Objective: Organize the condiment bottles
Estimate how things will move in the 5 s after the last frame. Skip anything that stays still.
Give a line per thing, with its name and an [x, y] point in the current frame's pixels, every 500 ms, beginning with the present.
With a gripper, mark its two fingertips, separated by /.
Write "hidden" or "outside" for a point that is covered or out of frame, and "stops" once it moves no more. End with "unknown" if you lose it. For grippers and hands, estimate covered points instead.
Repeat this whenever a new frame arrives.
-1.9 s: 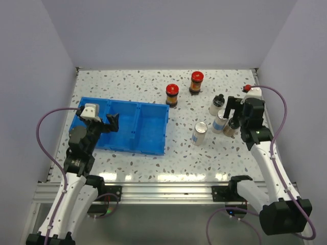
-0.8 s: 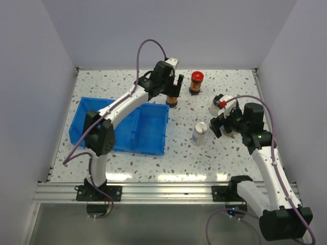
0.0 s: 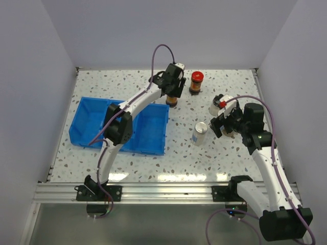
red-lidded sauce jar: [172, 95] [169, 92] [132, 82] [102, 90] [93, 103] [95, 109] [96, 111] stops
robot's left gripper: [167, 90]/[178, 94] [164, 87]/[175, 91] [128, 70]/[143, 72] [89, 88]/[104, 86] [82, 102]/[96, 99] [88, 109]/[100, 105] [86, 109]/[102, 104] [83, 99]/[101, 93] [91, 115]/[109, 113] stops
robot's right gripper: [210, 126]/[225, 113] [211, 126]/[225, 113] [211, 125]/[225, 113] [211, 125]/[225, 113] [211, 125]/[226, 113] [212, 125]/[226, 113] [212, 125]/[226, 112] [211, 122]/[224, 109] [189, 84]/[205, 75] [189, 76]/[205, 72] [192, 78]/[204, 76]

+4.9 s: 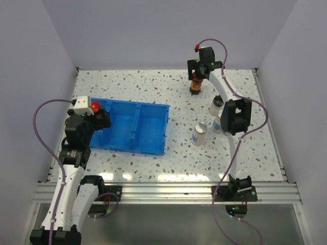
red-lidded sauce jar: [196, 83] [191, 79] [171, 82] [129, 103] [101, 124] [97, 126] [93, 128] stops
robot's left gripper: [88, 114]/[108, 113] [88, 114]/[107, 112] [84, 114]/[104, 111] [64, 119]/[83, 110] [47, 132]/[63, 116] [46, 133]/[62, 116] [46, 133]/[62, 116] [46, 133]/[62, 116] [47, 132]/[64, 116] [73, 107]/[95, 105] [144, 124]/[156, 133]
robot's right gripper: [191, 78]/[206, 76] [192, 82]/[203, 80] [169, 75]/[180, 68] [117, 100]/[124, 90] [93, 121]/[100, 111] [83, 121]/[90, 112] [87, 132]/[92, 120] [87, 132]/[92, 118] [84, 130]/[89, 111] [138, 105]/[141, 84] [206, 115]/[219, 101]

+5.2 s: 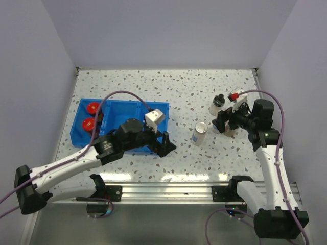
silver-lidded shaker with blue label: [199, 133] [199, 133] [199, 133] [196, 130] [193, 127] [190, 123] [142, 100] [125, 108] [126, 112] stops
robot's left gripper: [162, 134]/[175, 146] [182, 133]/[195, 147] [196, 127]/[209, 142] [197, 122]/[212, 135] [197, 125]/[206, 132] [183, 113]/[194, 120] [126, 84]/[139, 87] [115, 102]/[127, 103] [118, 106]/[129, 107] [116, 104]/[131, 105] [96, 98]/[117, 99]
robot's right gripper: [212, 120]/[228, 110] [227, 113]/[246, 109] [230, 112]/[250, 110] [231, 111]/[251, 109] [231, 111]/[251, 109] [226, 113]/[246, 108] [224, 114]/[243, 107] [224, 114]/[242, 107] [224, 114]/[242, 107] [223, 114]/[242, 107] [218, 118]/[233, 109]

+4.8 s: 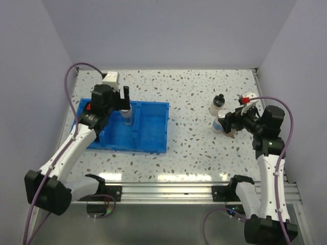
silver-lidded shaker with blue label: [220, 121] [220, 121] [220, 121] [214, 121] [194, 117] [158, 124] [121, 130] [124, 129] stops
robot's left gripper: [110, 97]/[128, 99] [91, 114]/[112, 115] [85, 118]/[107, 119] [83, 119]/[104, 119] [80, 120]/[102, 119] [76, 121]/[98, 119] [74, 122]/[96, 120] [72, 123]/[95, 121] [74, 122]/[96, 121] [81, 119]/[103, 120] [83, 118]/[105, 120]
robot's right gripper: [219, 119]/[235, 109] [214, 114]/[230, 106] [216, 117]/[231, 110] [214, 120]/[224, 114] [198, 107]/[206, 98] [155, 111]/[160, 100] [116, 130]/[119, 118] [121, 132]/[124, 120] [125, 134]/[127, 116] [193, 102]/[208, 88] [214, 106]/[231, 103]

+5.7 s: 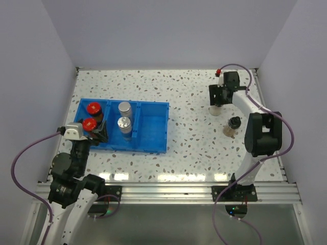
black-capped bottle of white seasoning: [217, 105] [204, 107] [170, 110] [154, 118] stops
black-capped bottle of brown seasoning: [231, 127] [231, 127] [231, 127] hidden [231, 127] hidden [231, 127] [231, 127] [231, 127] [229, 127] [200, 118]
robot's right gripper: [211, 103]/[223, 102] [202, 104]/[212, 99] [168, 111]/[173, 100] [148, 123]/[151, 112] [150, 123]/[154, 113] [153, 122]/[156, 106] [203, 128]/[216, 114] [225, 128]/[242, 122] [227, 127]/[243, 124] [227, 124]/[238, 123] [202, 119]/[210, 111]

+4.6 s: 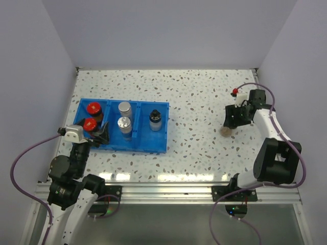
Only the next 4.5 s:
black-capped bottle of brown seasoning: [228, 127] [191, 119] [160, 129] [155, 135] [156, 137] stops
robot's right gripper: [225, 125]/[235, 123] [188, 119]/[194, 109] [156, 134]/[158, 123] [151, 138]/[154, 127] [153, 144]/[155, 128] [193, 114]/[205, 96] [223, 120]/[243, 118] [235, 113]/[256, 118] stops

